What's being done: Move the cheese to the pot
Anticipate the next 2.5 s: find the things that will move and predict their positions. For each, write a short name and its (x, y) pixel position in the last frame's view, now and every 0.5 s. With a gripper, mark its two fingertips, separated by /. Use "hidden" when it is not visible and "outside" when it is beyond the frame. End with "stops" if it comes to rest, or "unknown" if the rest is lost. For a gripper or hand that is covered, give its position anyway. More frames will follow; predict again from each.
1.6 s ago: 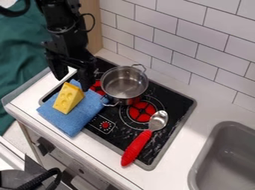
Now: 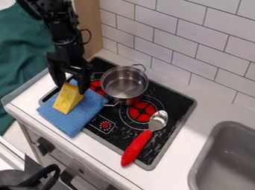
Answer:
yellow cheese wedge: (68, 98) (68, 95) (67, 92) (82, 86) (107, 78) (118, 77)
black robot gripper: (61, 86)/(82, 94) (61, 83)/(81, 91) (62, 81)/(80, 88) (78, 75)/(95, 83) (103, 67)/(121, 76) (115, 67)/(132, 77)

